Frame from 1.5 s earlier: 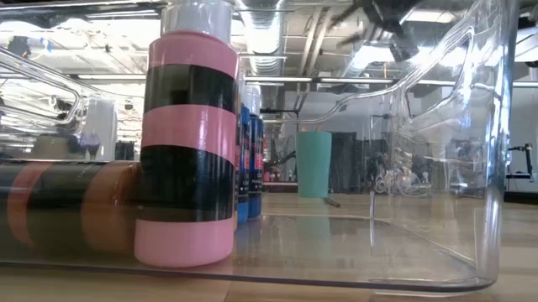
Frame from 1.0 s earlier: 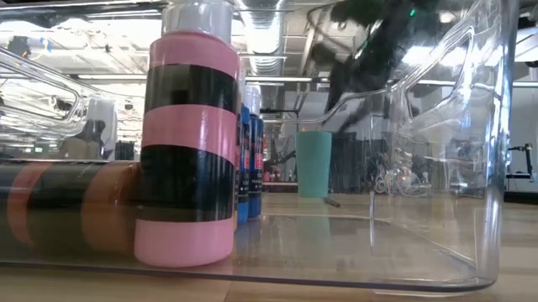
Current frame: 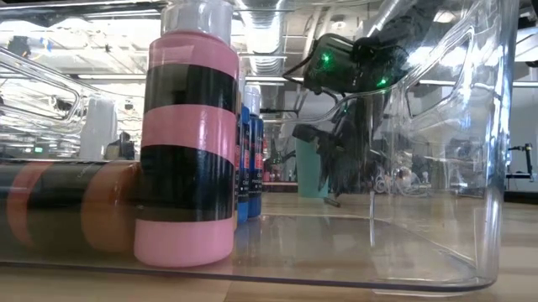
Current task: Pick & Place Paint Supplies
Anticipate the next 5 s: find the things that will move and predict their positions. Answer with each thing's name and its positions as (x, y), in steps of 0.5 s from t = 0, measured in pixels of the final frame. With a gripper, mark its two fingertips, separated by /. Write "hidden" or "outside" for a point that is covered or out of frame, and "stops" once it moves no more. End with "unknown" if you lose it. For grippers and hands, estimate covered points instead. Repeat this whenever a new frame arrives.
thin black paintbrush: (331, 202) (329, 202) (326, 202) (323, 202) stops
robot's right gripper: (320, 195)/(334, 201) (313, 189)/(326, 194) (313, 192)/(326, 197) (306, 206)/(320, 211) (264, 183)/(274, 188) (296, 176)/(298, 178) (270, 165)/(269, 165) (262, 178)/(263, 177) (277, 197)/(276, 196) (269, 192)/(269, 191) (282, 209)/(282, 207)

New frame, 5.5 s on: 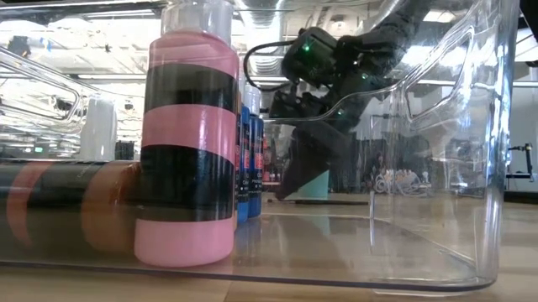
thin black paintbrush: (319, 202) (319, 202) (319, 202) (319, 202) (319, 202) (319, 199) (280, 116) (277, 63) (307, 83) (308, 103) (307, 107)
robot's right gripper: (277, 205)/(277, 204) (276, 205)/(277, 204) (276, 205)/(277, 204) (277, 217)/(278, 215) (281, 225)/(281, 223) (280, 218)/(280, 218) (225, 135)/(225, 135) (254, 46)/(254, 46) (300, 73)/(300, 73) (301, 88)/(301, 88) (298, 93)/(298, 93)

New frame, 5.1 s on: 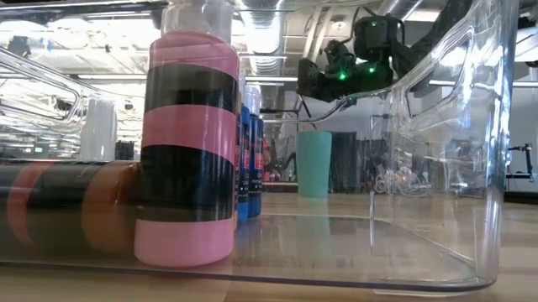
thin black paintbrush: (307, 107) (319, 125) hidden hidden hidden hidden hidden hidden hidden hidden hidden
robot's left gripper: outside outside outside outside outside outside outside outside (162, 37)/(162, 24) (159, 119)/(163, 114) (163, 173)/(169, 170)
robot's right gripper: (298, 97)/(298, 97) (308, 110)/(308, 110) (308, 109)/(311, 110) (308, 74)/(313, 78) (313, 9)/(316, 16) outside outside/(234, 7) (196, 26)/(201, 37) (191, 48)/(196, 59) (205, 71)/(211, 81) (204, 67)/(211, 76)

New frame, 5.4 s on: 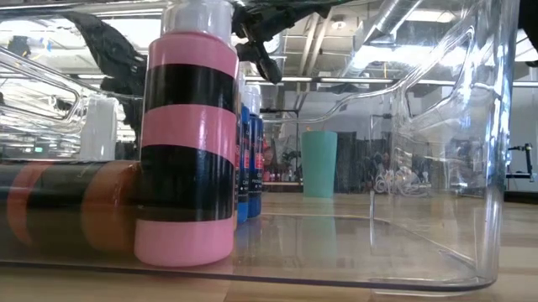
robot's left gripper: (177, 184)/(183, 181) (196, 194)/(201, 190) (208, 185)/(212, 177) (214, 154)/(217, 146) (202, 95)/(205, 86) (196, 69)/(197, 58) (159, 118)/(160, 110) (189, 150)/(190, 146) (235, 166)/(239, 164) (128, 168)/(127, 167) (112, 192)/(108, 192)
robot's right gripper: (201, 62)/(208, 73) (202, 62)/(209, 73) (205, 66)/(212, 77) (231, 91)/(240, 100) (233, 130)/(243, 136) (214, 162)/(225, 169) (199, 119)/(208, 128) (222, 1)/(228, 11) outside outside outside

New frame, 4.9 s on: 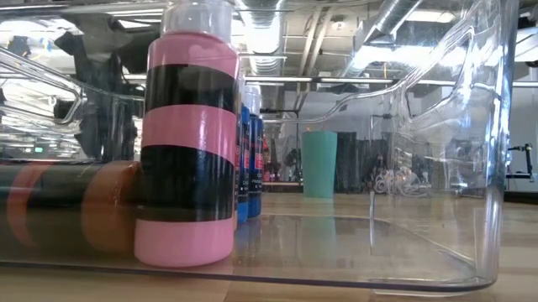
robot's left gripper: (117, 184)/(113, 185) (110, 207)/(107, 208) (198, 192)/(198, 192) (204, 140)/(204, 140) (155, 142)/(155, 142) (156, 169)/(157, 165) (141, 193)/(141, 192) (117, 213)/(117, 213) (155, 191)/(155, 191) (66, 156)/(66, 156) (49, 152)/(49, 152)

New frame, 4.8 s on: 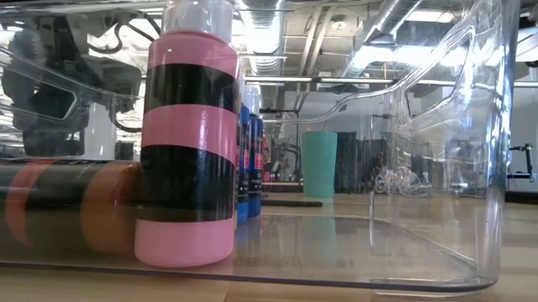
clear plastic bin with paint bottles: (255, 147) (255, 147) (259, 147) (267, 147) (274, 148) stops
robot's left gripper: (48, 151)/(48, 151) (22, 175)/(22, 175) (36, 219)/(36, 219) (152, 206)/(152, 206) (199, 188)/(200, 188) (191, 134)/(191, 134) (168, 68)/(168, 68) (142, 76)/(142, 76) (142, 77)/(142, 77) (141, 78)/(141, 78) (137, 74)/(137, 74)
robot's right gripper: outside outside outside outside outside (263, 7)/(268, 14) (219, 76)/(225, 82) (187, 133)/(194, 138) (186, 147)/(201, 156) (180, 156)/(193, 162) (170, 177)/(182, 180)

